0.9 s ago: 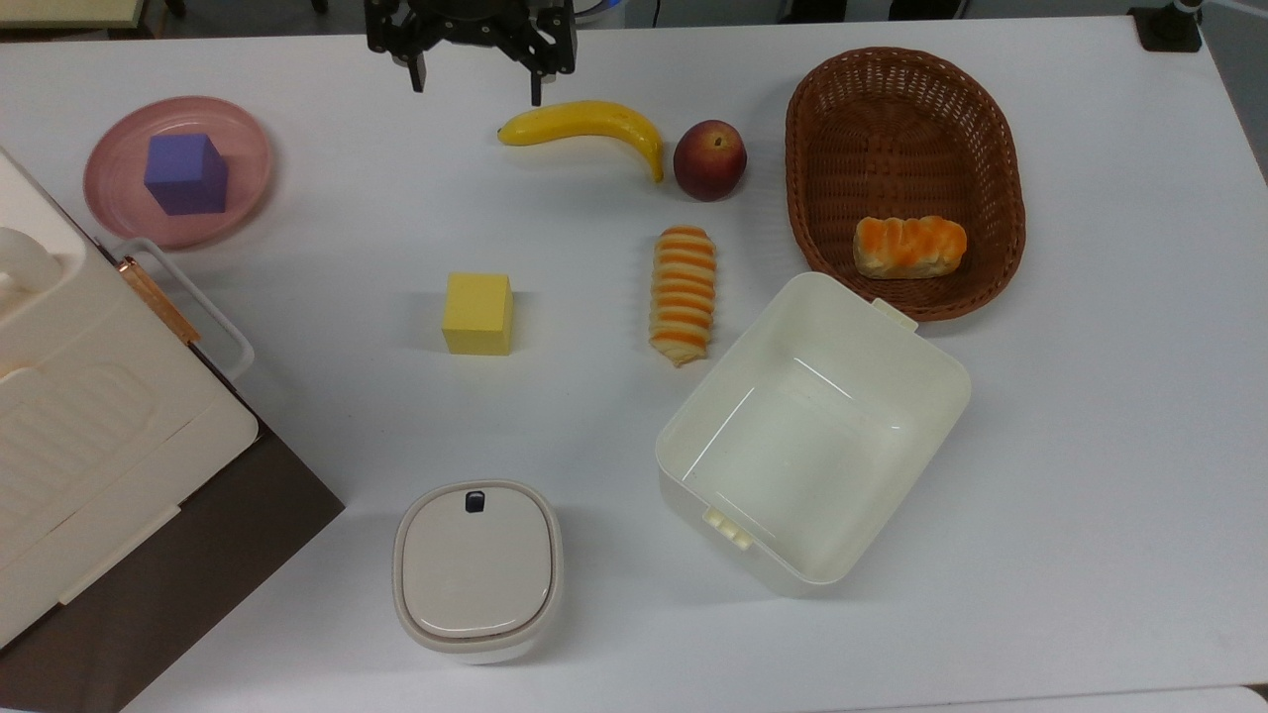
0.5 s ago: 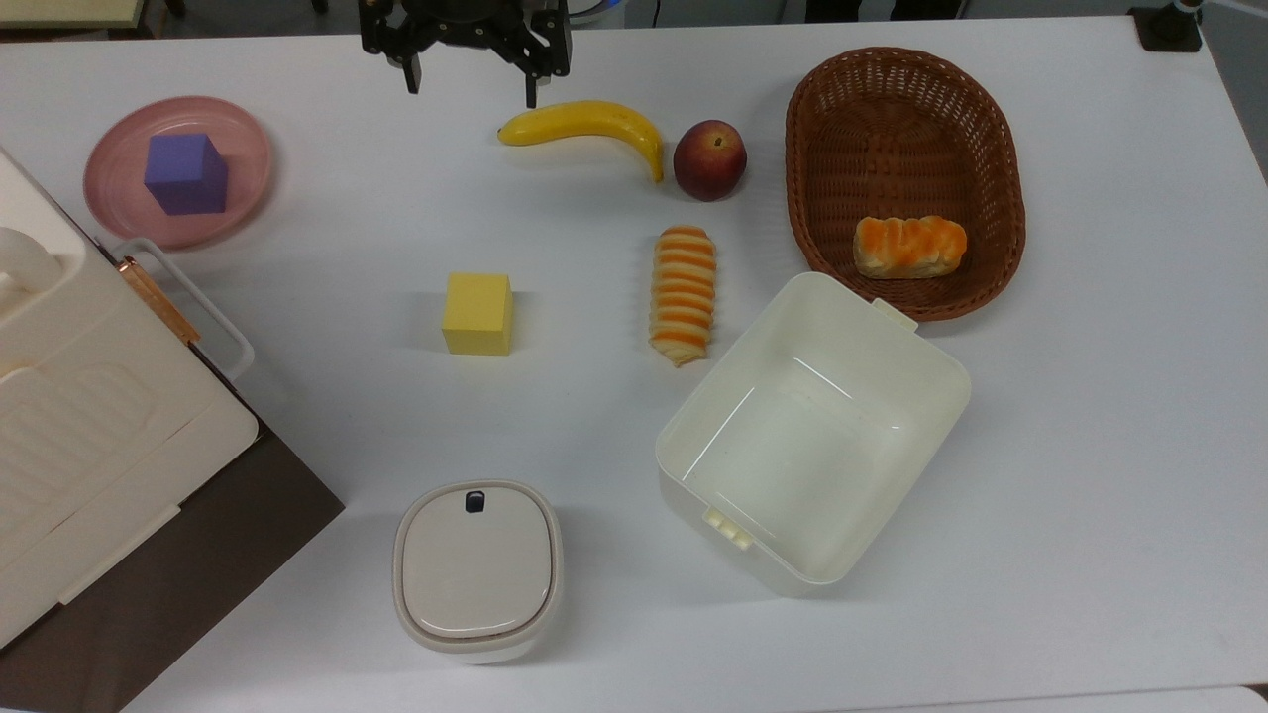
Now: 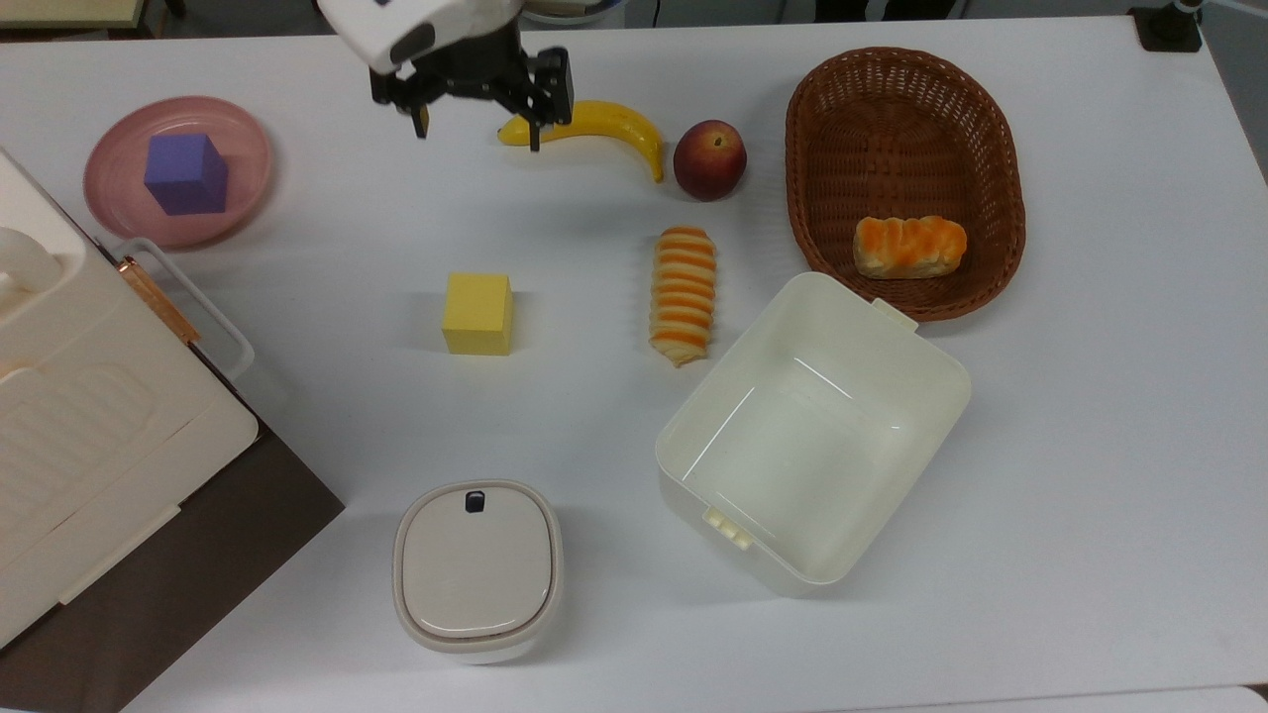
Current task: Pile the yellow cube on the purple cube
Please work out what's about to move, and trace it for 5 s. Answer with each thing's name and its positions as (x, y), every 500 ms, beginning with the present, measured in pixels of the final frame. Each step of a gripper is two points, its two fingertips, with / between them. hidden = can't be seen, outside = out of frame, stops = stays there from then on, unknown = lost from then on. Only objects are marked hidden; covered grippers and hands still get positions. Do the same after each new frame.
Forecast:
yellow cube: (478, 313) (478, 313) (478, 313) (478, 313) (478, 313) (470, 313) (336, 232) (180, 160) (139, 136) stops
black robot gripper: (422, 137)/(535, 151) (430, 222)/(539, 234) (436, 260)/(539, 268) (436, 286)/(531, 291) (441, 302)/(517, 306) (436, 305)/(500, 311) (297, 215)/(368, 226) (136, 144)/(211, 150) (94, 118)/(169, 124) (86, 117)/(161, 124) (94, 110)/(167, 118)

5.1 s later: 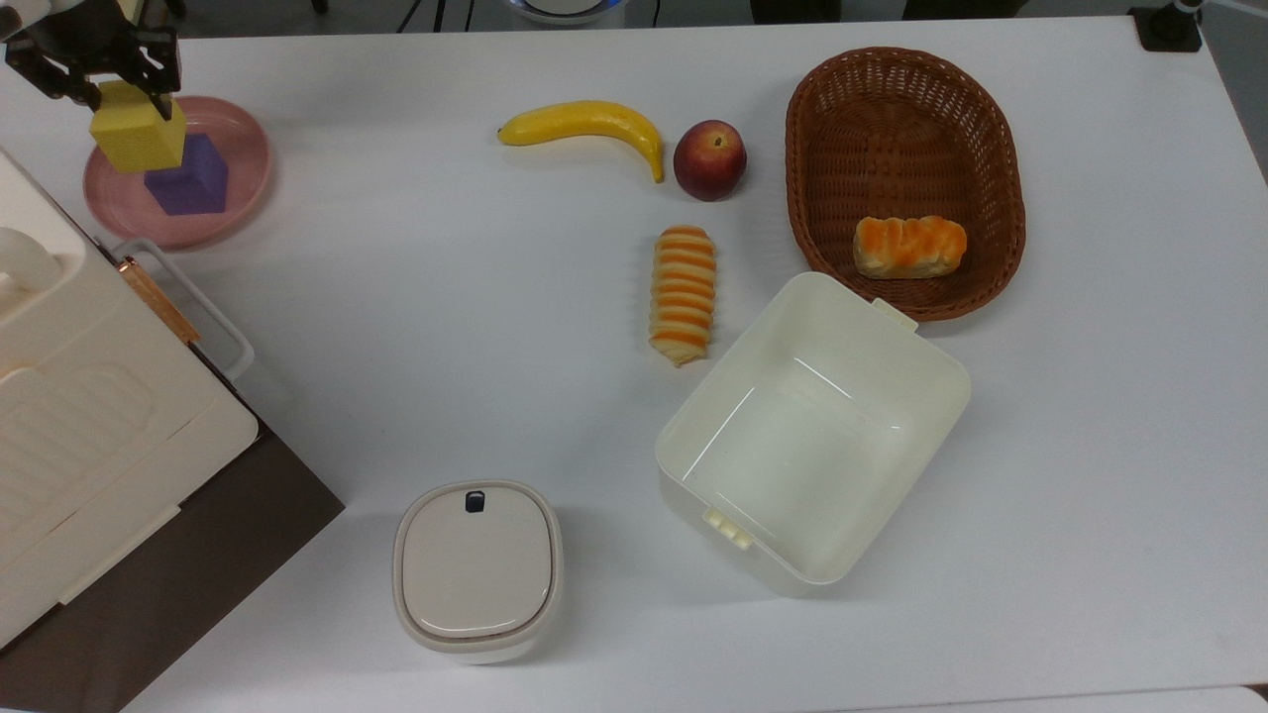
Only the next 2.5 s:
black robot gripper: (95, 109)/(168, 117) (97, 112)/(180, 115) (88, 115)/(189, 109) (124, 124)/(228, 122) (252, 139)/(362, 145) (376, 137)/(489, 147)

